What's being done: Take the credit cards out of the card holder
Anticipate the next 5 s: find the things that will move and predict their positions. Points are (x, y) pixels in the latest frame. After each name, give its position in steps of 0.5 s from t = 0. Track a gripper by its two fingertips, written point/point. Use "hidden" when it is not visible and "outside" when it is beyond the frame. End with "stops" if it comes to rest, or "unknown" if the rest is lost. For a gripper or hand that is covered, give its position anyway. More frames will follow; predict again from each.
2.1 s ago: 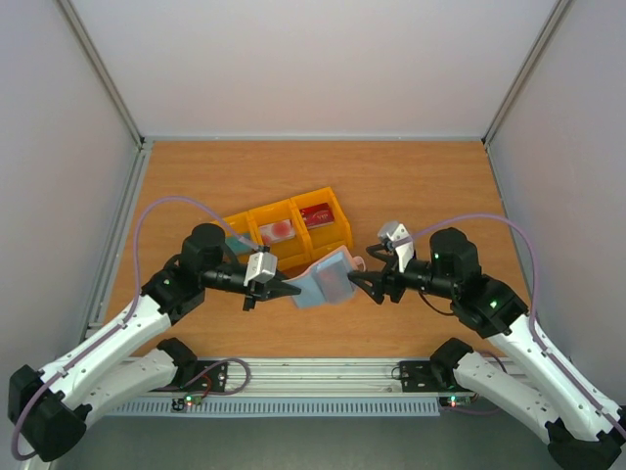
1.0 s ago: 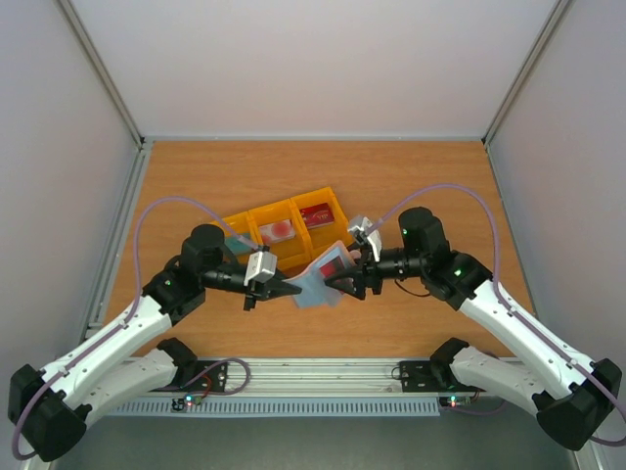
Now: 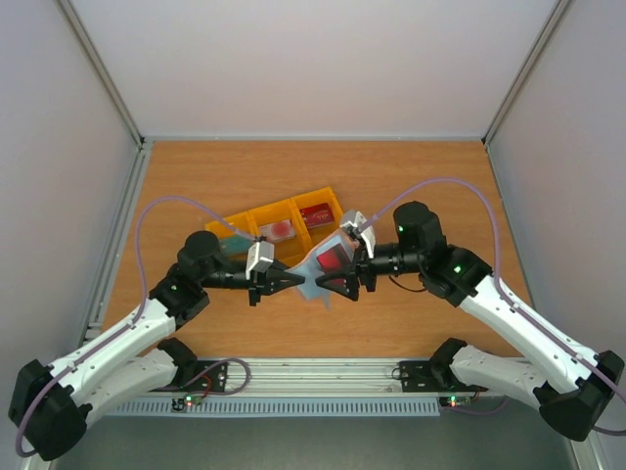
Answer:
pink and light blue card holder: (321, 267) (313, 261) (308, 264) (306, 260) (302, 257) (301, 257) (301, 255) (303, 253) (308, 254) (315, 262) (317, 273)
red VIP credit card: (336, 262) (324, 258) (313, 263) (301, 267) (300, 265) (300, 264) (303, 261) (310, 250) (318, 248) (325, 258) (329, 272)
robot's left gripper: (303, 276)/(303, 277) (303, 265)/(303, 266) (301, 265)/(302, 266) (291, 265)/(291, 265) (290, 264)/(290, 265) (291, 263)/(291, 263) (291, 263)/(292, 263) (294, 263)/(294, 264) (297, 265)/(297, 266) (299, 279)/(299, 280) (298, 294)/(298, 295)
robot's right gripper: (320, 288)/(324, 245) (312, 285)/(315, 240) (323, 275)/(332, 232) (315, 277)/(327, 238) (296, 289)/(309, 247) (297, 273)/(310, 241) (295, 272)/(305, 246) (310, 262)/(325, 232) (334, 266)/(354, 224) (333, 269)/(345, 230) (337, 281)/(341, 238)

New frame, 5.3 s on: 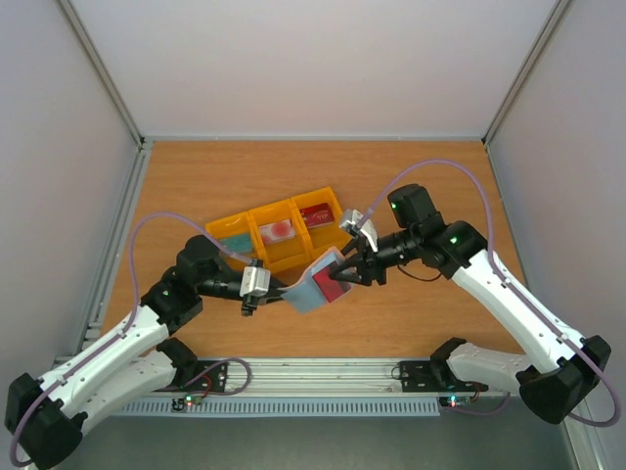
pink and light blue card holder: (318, 281) (334, 251) (330, 235) (301, 244) (303, 259) (306, 266) (302, 260) (298, 255) (297, 254) (301, 259) (303, 260)
red VIP credit card: (332, 282) (349, 253) (345, 239) (312, 249) (312, 264) (316, 272) (312, 267) (309, 261) (308, 259) (311, 263) (312, 263)
robot's left gripper: (298, 294)/(298, 295) (285, 247)/(295, 274) (296, 260)/(297, 271) (301, 255)/(302, 261) (299, 264)/(300, 272) (299, 272)/(298, 282) (298, 269)/(297, 280) (296, 266)/(296, 269) stops
robot's right gripper: (332, 277)/(331, 260) (347, 260)/(348, 255) (340, 226)/(343, 223) (311, 246)/(313, 241) (313, 260)/(313, 255) (318, 268)/(317, 262) (313, 261)/(313, 255) (310, 257)/(310, 252) (308, 254)/(308, 249) (306, 264)/(306, 255) (311, 259)/(310, 253)

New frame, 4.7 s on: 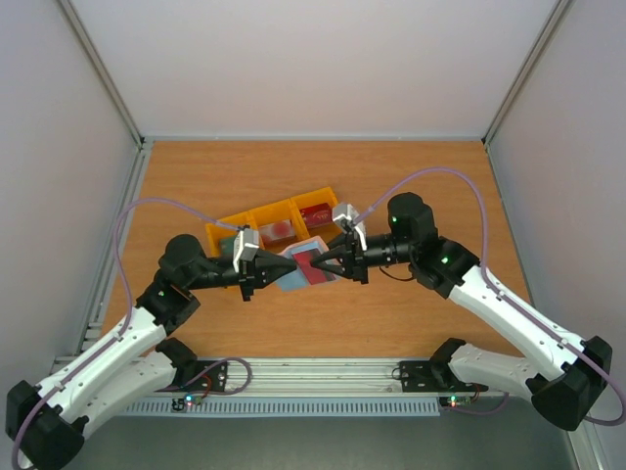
pink and light blue card holder: (304, 263) (300, 254) (294, 245) (289, 238) (283, 232) (279, 233) (281, 236) (287, 241) (286, 244) (286, 247) (290, 252)
red VIP credit card: (313, 266) (310, 257) (306, 248) (303, 241) (299, 235) (295, 236) (295, 238) (297, 243) (297, 247) (296, 249) (299, 255)
robot's left gripper: (295, 265)/(295, 265) (296, 259)/(297, 270) (297, 257)/(299, 270) (290, 241)/(293, 252) (286, 239)/(285, 255) (279, 235)/(277, 252) (277, 230)/(278, 246) (284, 240)/(288, 257) (291, 253)/(292, 268) (289, 254)/(290, 254) (291, 259)/(291, 259)
robot's right gripper: (312, 263)/(312, 255) (307, 252)/(307, 246) (304, 249)/(304, 244) (301, 234)/(301, 229) (299, 231)/(299, 225) (296, 233)/(296, 227) (293, 232)/(293, 226) (296, 241)/(296, 235) (296, 246)/(296, 240) (292, 246)/(292, 237) (313, 267)/(312, 249)

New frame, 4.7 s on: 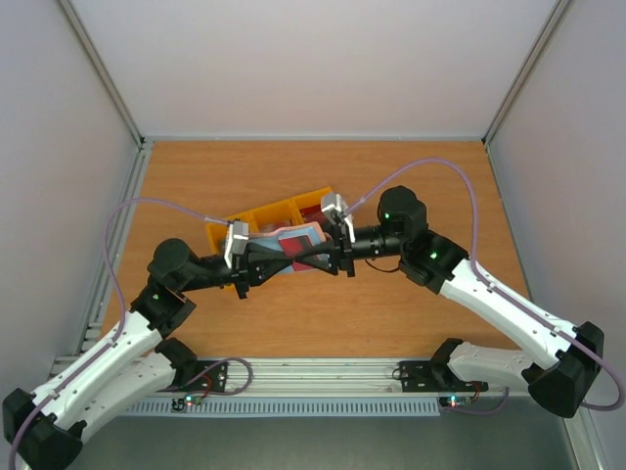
pink and light blue card holder: (288, 249) (291, 254) (291, 255) (292, 256) (292, 258) (293, 259) (295, 258) (299, 256) (310, 253) (321, 249) (327, 256)
red VIP credit card: (298, 253) (300, 257) (300, 259) (302, 261) (302, 262) (302, 263) (303, 263) (301, 261) (294, 258) (287, 255) (285, 253)
robot's left gripper: (291, 257)/(291, 258) (292, 261)/(292, 262) (291, 265)/(291, 267) (291, 267)/(291, 272) (291, 270)/(291, 270) (289, 269)/(289, 269) (289, 269)/(289, 269) (290, 269)/(290, 269) (291, 267)/(291, 268) (284, 263)/(284, 263) (274, 262)/(274, 262)
robot's right gripper: (296, 260)/(296, 242) (316, 265)/(315, 257) (315, 264)/(314, 259) (318, 265)/(317, 260) (319, 267)/(318, 261) (325, 261)/(325, 257) (333, 260)/(333, 255) (329, 260)/(329, 256) (326, 260)/(326, 256) (342, 248)/(342, 244) (346, 283)/(348, 283)

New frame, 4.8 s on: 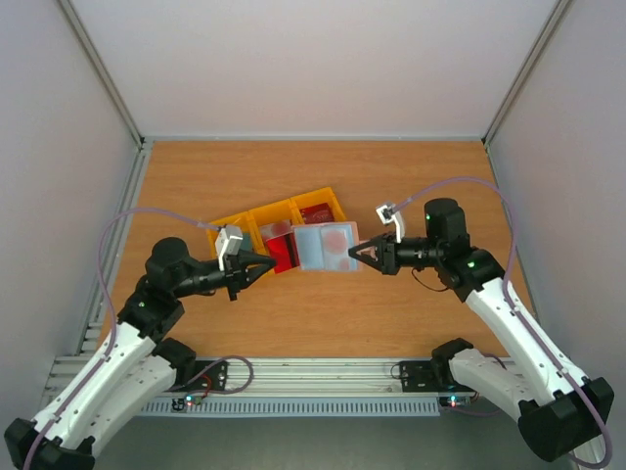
pink and light blue card holder: (327, 247) (328, 268) (329, 288) (330, 305) stops
red VIP credit card: (283, 253) (287, 254) (292, 255) (297, 259) (305, 276) (314, 294) (317, 300) (309, 278) (273, 228) (238, 189) (233, 184)
robot's left gripper: (275, 261)/(275, 261) (276, 260)/(276, 260) (274, 248)/(274, 248) (285, 256)/(285, 256) (288, 261)/(288, 261) (288, 267)/(284, 304) (291, 291)/(291, 316) (294, 300)/(294, 301) (256, 217)/(256, 217) (224, 199)/(224, 199) (227, 198)/(227, 198)
robot's right gripper: (350, 253)/(351, 251) (345, 299)/(346, 299) (351, 292)/(362, 293) (329, 261)/(345, 246) (300, 262)/(301, 259) (326, 277)/(326, 275) (318, 309)/(317, 307) (308, 302)/(305, 296) (307, 247)/(312, 216) (245, 221)/(243, 214) (240, 196)/(238, 192)

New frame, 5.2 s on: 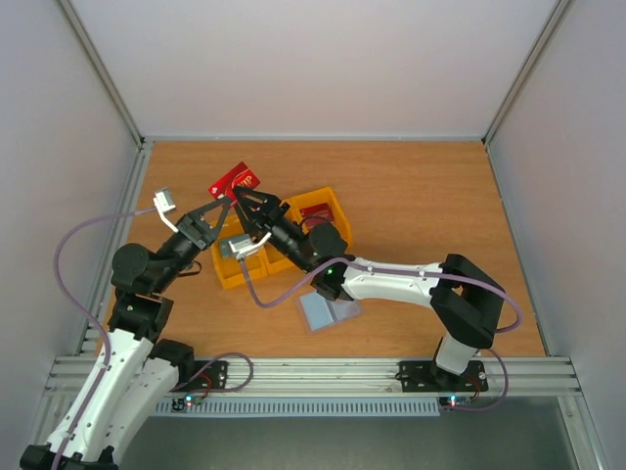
red VIP credit card: (235, 184) (251, 192) (317, 211) hidden hidden (316, 216) hidden hidden hidden (316, 214) (316, 214)
robot's left gripper: (228, 198)/(228, 198) (226, 206)/(229, 200) (201, 264)/(211, 239) (190, 268)/(202, 245) (190, 270)/(202, 247) (190, 272)/(203, 248) (190, 272)/(203, 249) (190, 272)/(203, 249) (190, 273)/(203, 249) (191, 272)/(204, 249) (251, 238)/(271, 245)
robot's right gripper: (236, 192)/(234, 189) (248, 192)/(248, 192) (326, 219)/(326, 218) (318, 212)/(317, 210) (316, 205)/(315, 204) (316, 204)/(315, 203) (315, 211)/(314, 209) (324, 225)/(311, 206) (324, 209)/(313, 173) (341, 212)/(367, 190) (343, 290)/(363, 276)

